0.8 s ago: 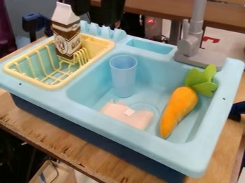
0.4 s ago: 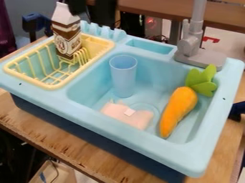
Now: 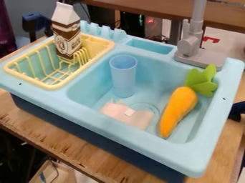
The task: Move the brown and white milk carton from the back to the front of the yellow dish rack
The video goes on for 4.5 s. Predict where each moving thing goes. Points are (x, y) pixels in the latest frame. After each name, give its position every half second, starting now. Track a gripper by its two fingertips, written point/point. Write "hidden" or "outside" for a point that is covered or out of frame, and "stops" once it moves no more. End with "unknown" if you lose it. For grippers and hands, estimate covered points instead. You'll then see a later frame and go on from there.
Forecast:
brown and white milk carton: (67, 33) (67, 33) (67, 33) (67, 33) (66, 33) (60, 22) (58, 28) (61, 54) (64, 62) (64, 62)
black robot gripper: outside outside (46, 3)/(66, 8) (49, 11)/(70, 16) (53, 19)/(73, 25) (47, 7)/(68, 13) (44, 13)/(66, 19) (46, 41)/(69, 49) (49, 51)/(71, 59) (45, 45)/(70, 52)

